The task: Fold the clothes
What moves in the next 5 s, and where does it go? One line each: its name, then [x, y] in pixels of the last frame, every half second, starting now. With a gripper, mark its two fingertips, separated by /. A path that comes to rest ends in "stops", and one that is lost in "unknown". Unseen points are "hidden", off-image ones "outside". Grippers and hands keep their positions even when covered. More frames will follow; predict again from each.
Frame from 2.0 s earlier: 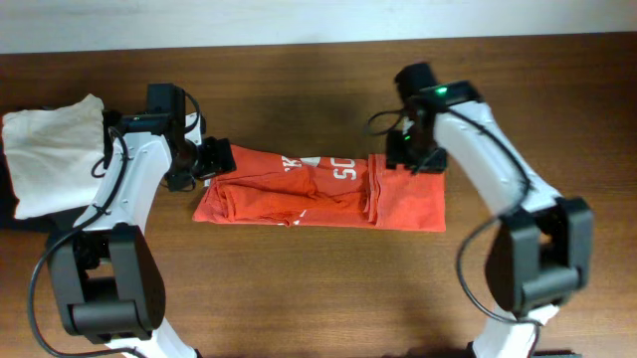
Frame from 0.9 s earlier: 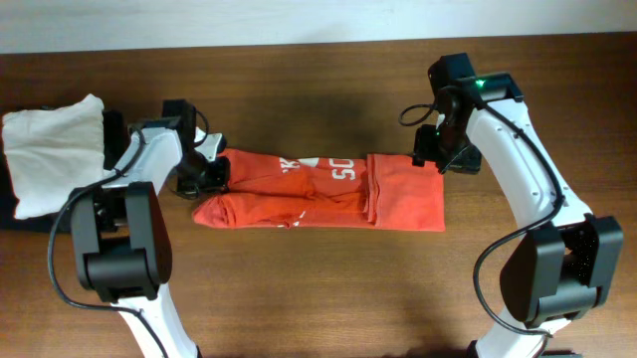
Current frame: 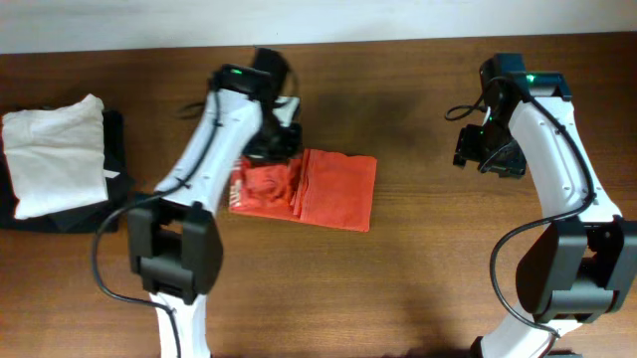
red printed t-shirt: [306, 187] [320, 190] [320, 190] [318, 190] [317, 190] [317, 190] [317, 189] [317, 188] [318, 188] [322, 191] [325, 194]
robot's left gripper: [286, 162]/[286, 162] [330, 173]/[331, 173] [345, 180]/[346, 180] [320, 165]/[320, 165] [294, 162]/[295, 162] [312, 157]/[312, 157] [337, 165]/[364, 175] [244, 111]/[272, 108] [260, 149]/[284, 145] [261, 166]/[285, 161] [258, 171]/[283, 166]
robot's right gripper: [463, 166]/[498, 174] [463, 169]/[499, 176] [463, 169]/[499, 176] [463, 170]/[499, 177] [463, 170]/[499, 177] [464, 171]/[499, 178] [462, 172]/[499, 179] [389, 163]/[420, 162] [329, 185]/[348, 178] [364, 216]/[365, 216] [392, 220]/[405, 218]

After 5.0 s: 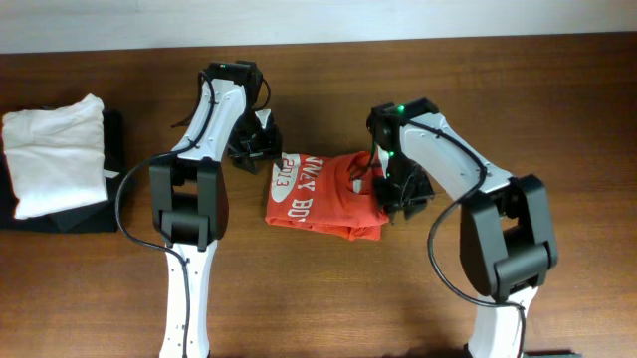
red printed t-shirt: [325, 194] [325, 194] [325, 194] [329, 194] [346, 197] [346, 197] [345, 197] [346, 197] [346, 198] [352, 198] [360, 198]
robot's left gripper: [258, 171]/[283, 166] [259, 171]/[283, 167] [260, 171]/[284, 167] [260, 171]/[284, 167] [260, 171]/[284, 167] [262, 172]/[286, 168] [262, 172]/[287, 168] [262, 172]/[287, 168] [262, 172]/[287, 168] [262, 172]/[287, 168] [274, 136]/[298, 135]
robot's right gripper: [392, 220]/[405, 218] [368, 195]/[379, 194] [357, 198]/[374, 196] [388, 214]/[389, 214] [400, 213]/[411, 214] [379, 154]/[380, 154] [407, 174]/[409, 174] [406, 182]/[408, 183] [383, 192]/[388, 192] [409, 208]/[416, 208] [420, 172]/[435, 174]

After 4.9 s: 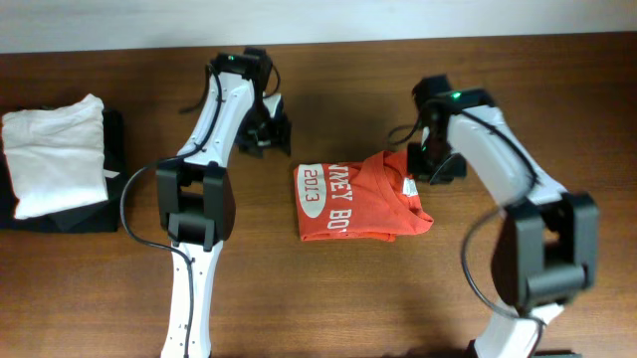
red printed t-shirt: [360, 198] [360, 198] [353, 196] [361, 189] [362, 192] [362, 195] [336, 188] [227, 155] [163, 157] [100, 146] [75, 139]
robot's left gripper: [267, 153]/[292, 151] [300, 151]/[322, 155] [287, 189]/[308, 191] [281, 182]/[307, 183] [329, 137]/[352, 147] [359, 170]/[372, 173] [342, 164]/[343, 164] [218, 134]/[219, 134] [165, 143]/[166, 143] [85, 117]/[87, 116] [51, 122]/[52, 122]
robot's right gripper: [422, 179]/[432, 180] [393, 213]/[407, 215] [396, 218]/[412, 218] [420, 173]/[441, 173] [431, 189]/[453, 190] [432, 193]/[454, 193] [437, 192]/[459, 193] [473, 195]/[496, 199] stops

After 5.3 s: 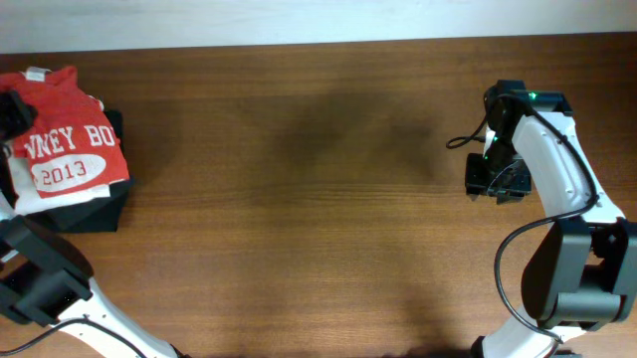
red printed t-shirt: [60, 134] [60, 136] [62, 137] [61, 138] [58, 140] [54, 144] stops
robot's left gripper: [32, 111]/[33, 110] outside/[41, 107] [60, 116]/[101, 101] [37, 130]/[84, 111] [43, 91]/[95, 74] [25, 143]/[65, 119] [11, 147]/[41, 120] [11, 91]/[54, 73] [161, 107]/[211, 110] [163, 170]/[214, 170] [156, 203]/[211, 202]
robot's right gripper: [473, 199]/[496, 202] [471, 199]/[499, 203] [466, 197]/[502, 202] [466, 195]/[502, 200] [465, 194]/[501, 199] [463, 195]/[499, 201] [463, 195]/[499, 201] [459, 194]/[499, 201] [442, 189]/[488, 199] [440, 222]/[485, 234] [446, 224]/[493, 233]

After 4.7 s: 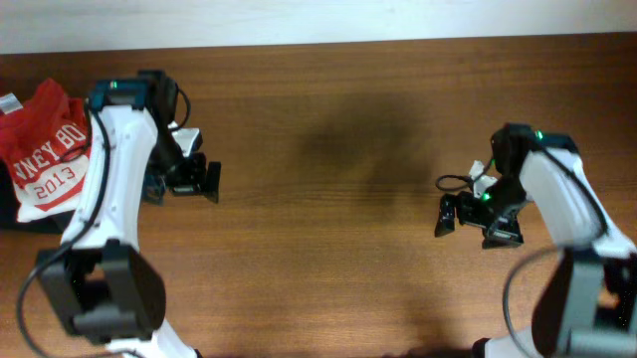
robot's left gripper: [167, 202]/[218, 199] [145, 213]/[204, 212] [148, 233]/[207, 233] [148, 233]/[207, 233] [148, 233]/[207, 233] [148, 233]/[207, 233] [148, 233]/[207, 234] [148, 233]/[207, 234] [163, 238]/[218, 240] [168, 227]/[221, 230] [173, 226]/[226, 231]
robot's right gripper: [437, 234]/[482, 246] [458, 226]/[510, 231] [477, 231]/[534, 240] [480, 227]/[538, 235] [456, 218]/[511, 215] [444, 219]/[497, 212] stops

